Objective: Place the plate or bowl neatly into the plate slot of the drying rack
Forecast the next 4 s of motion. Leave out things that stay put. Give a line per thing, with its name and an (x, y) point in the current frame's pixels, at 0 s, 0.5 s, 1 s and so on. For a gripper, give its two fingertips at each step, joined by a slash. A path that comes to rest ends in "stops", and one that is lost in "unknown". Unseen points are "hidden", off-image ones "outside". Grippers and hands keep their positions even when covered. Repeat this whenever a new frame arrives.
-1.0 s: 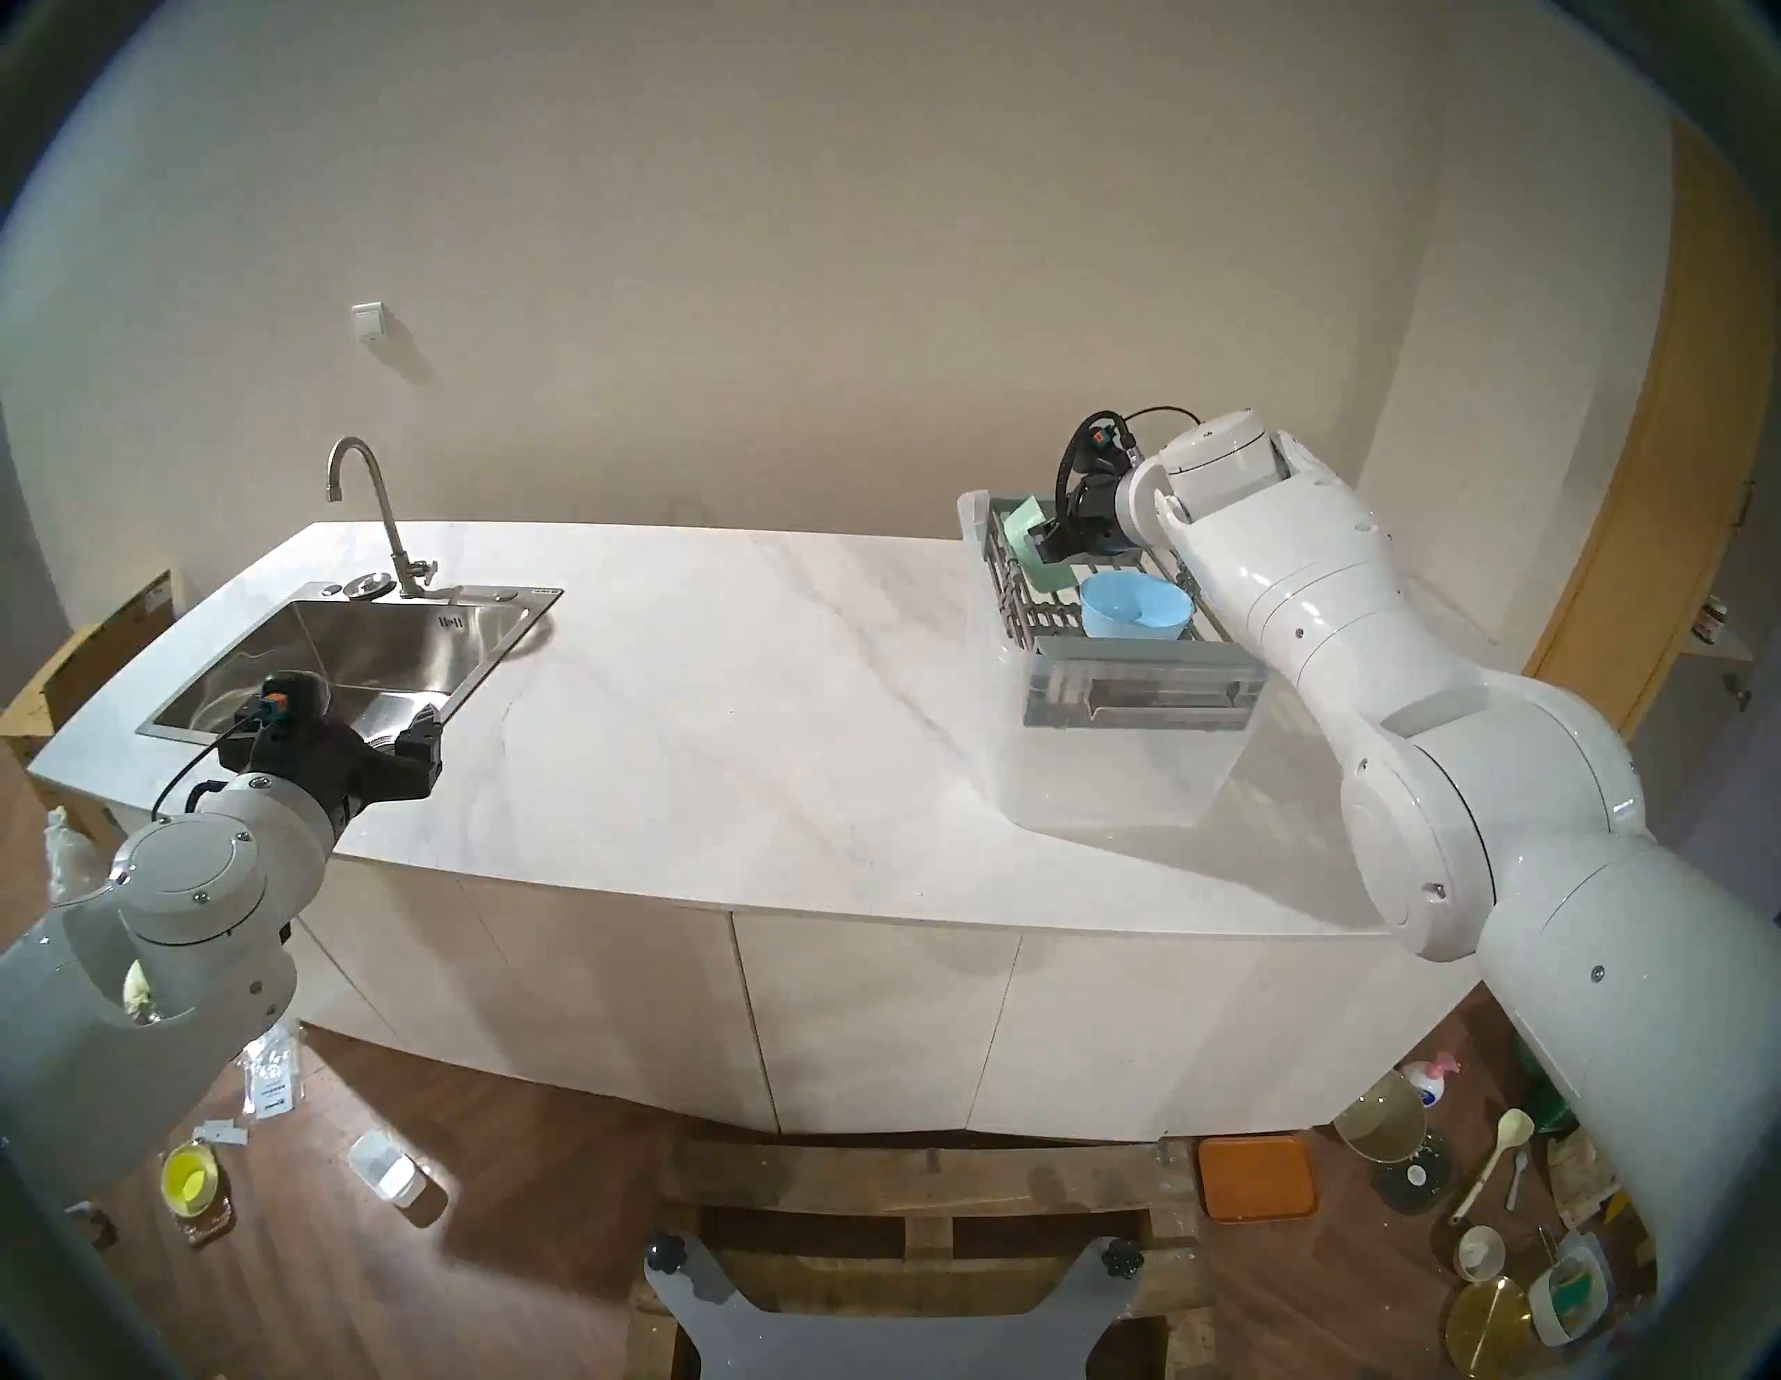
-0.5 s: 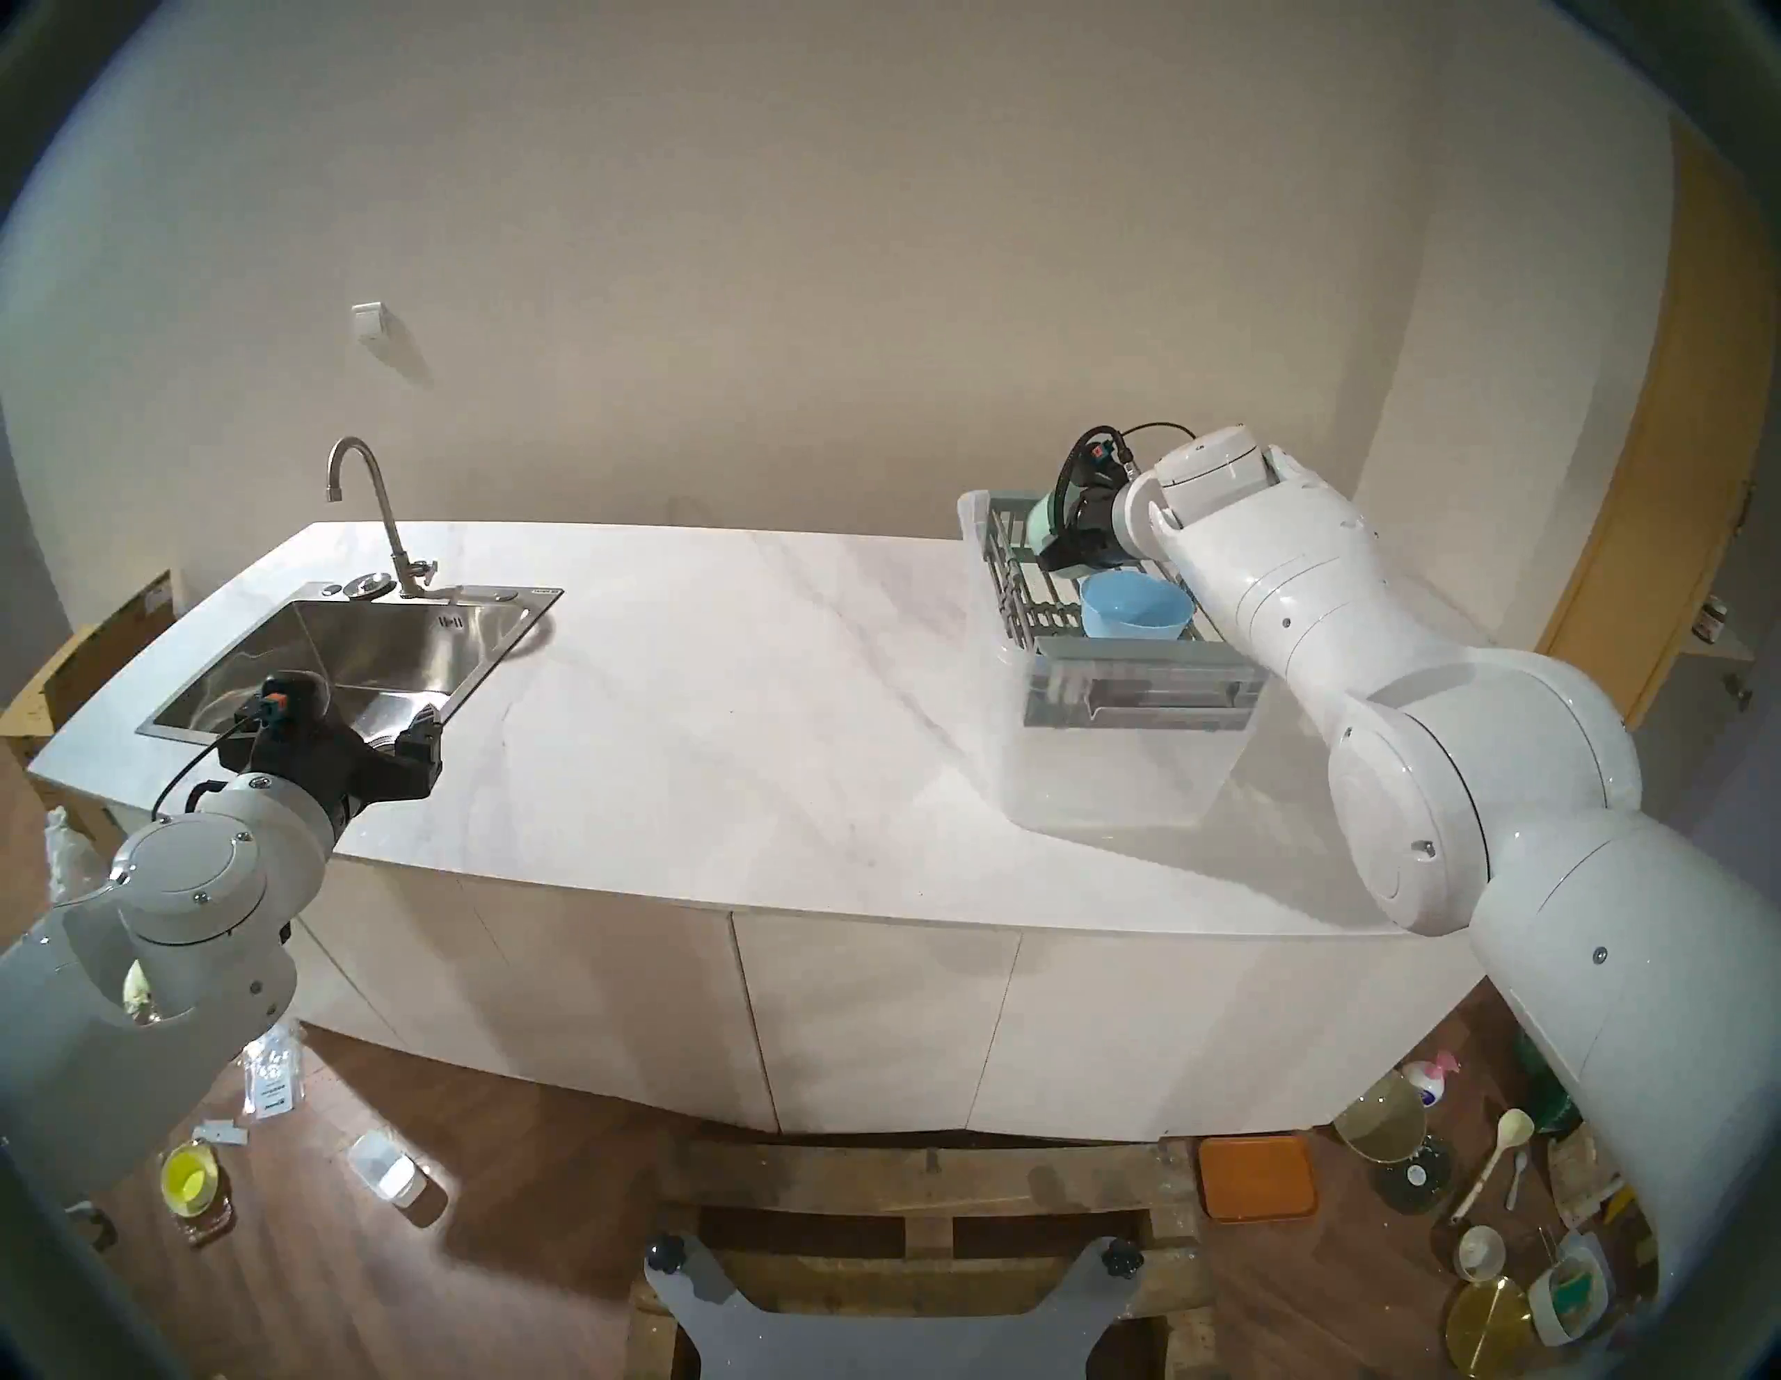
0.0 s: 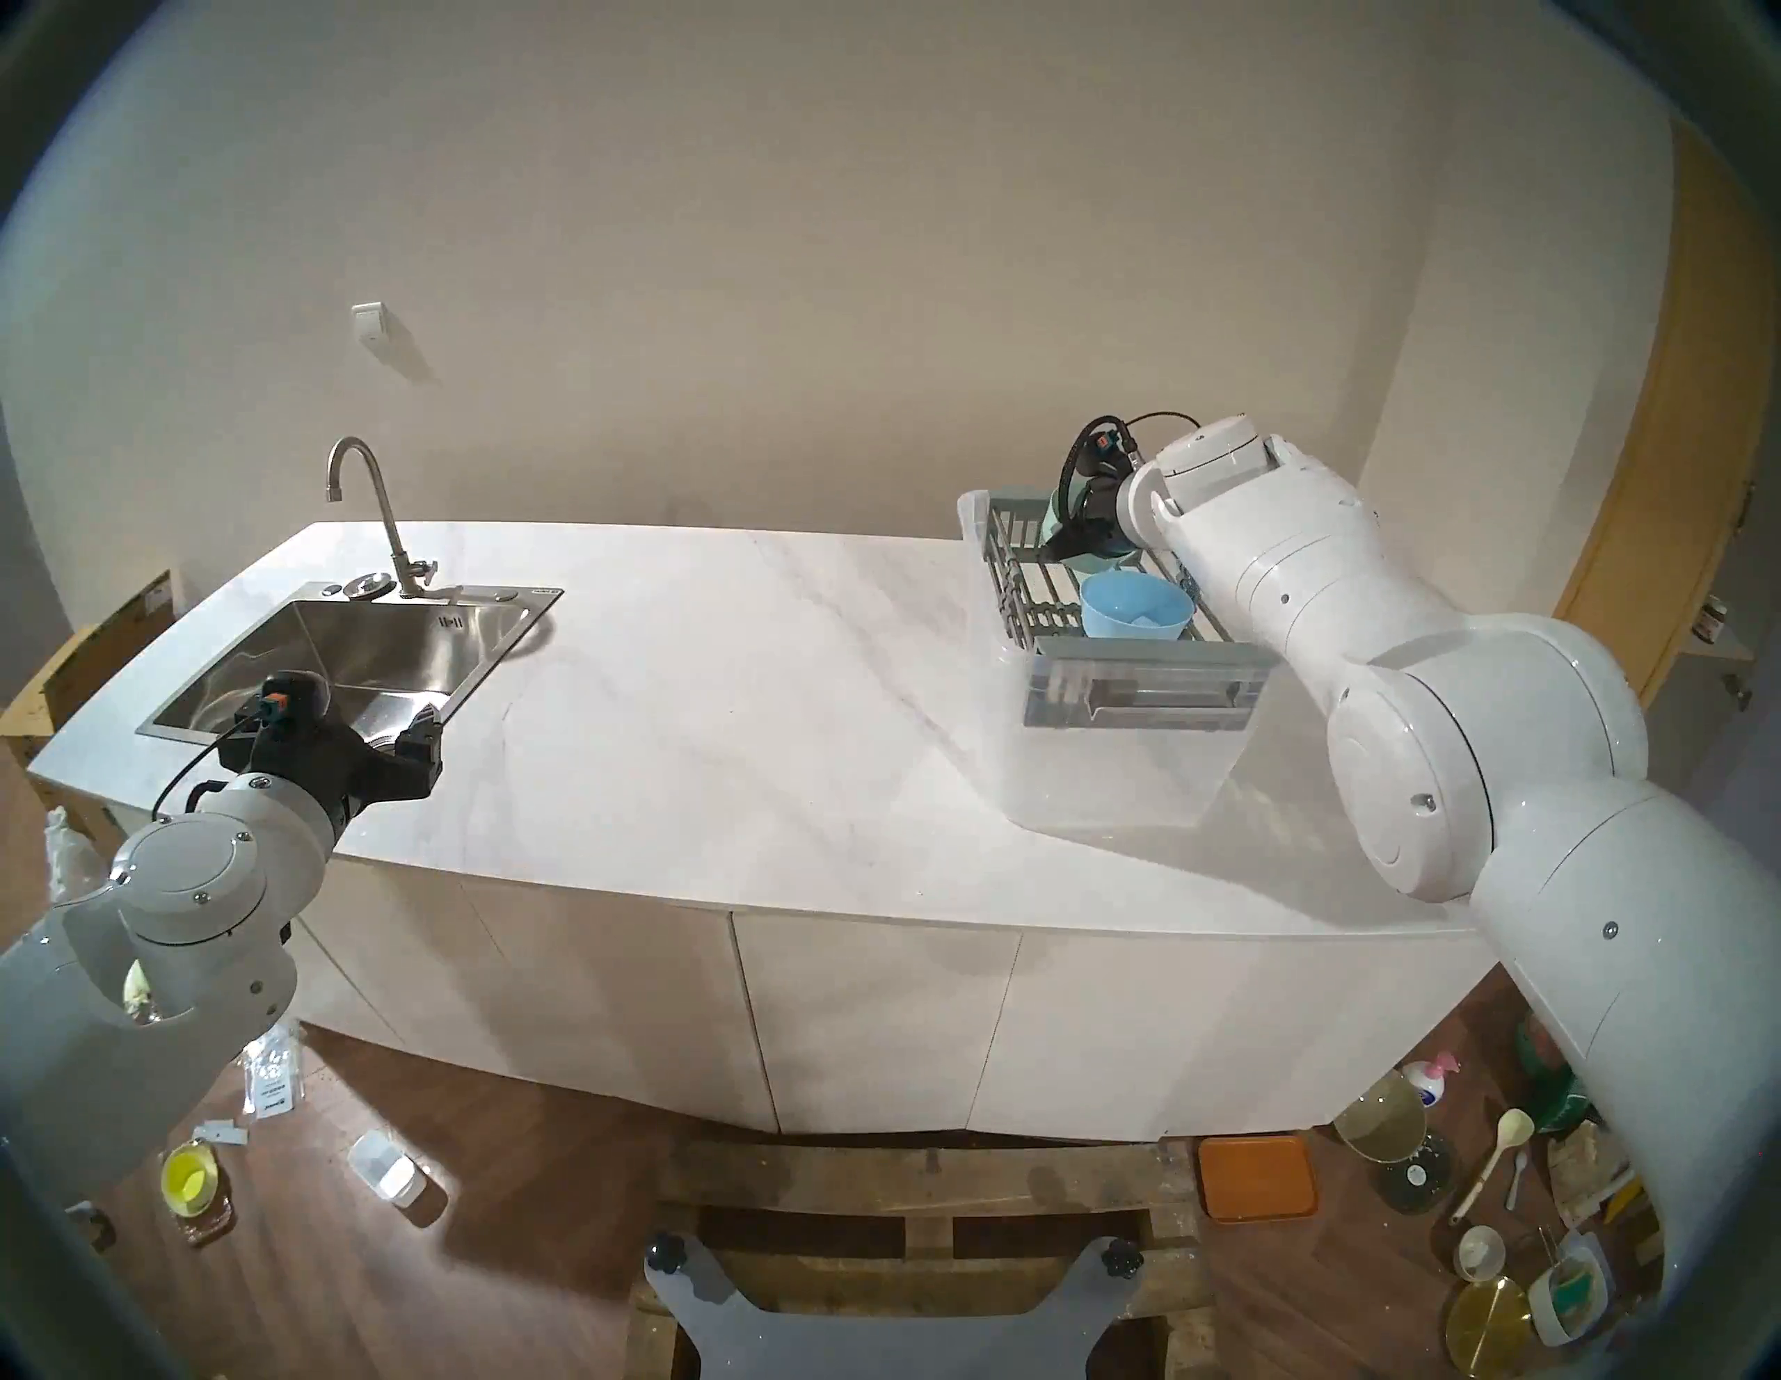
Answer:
robot's right gripper: (1053, 535)/(1050, 536) (1061, 535)/(1059, 537) (1057, 529)/(1047, 537) (1080, 488)/(1030, 527) (1183, 398)/(1122, 426) (1370, 406)/(1302, 416) (1383, 376)/(1311, 384) (1455, 340)/(1373, 337) (1478, 441)/(1386, 428)

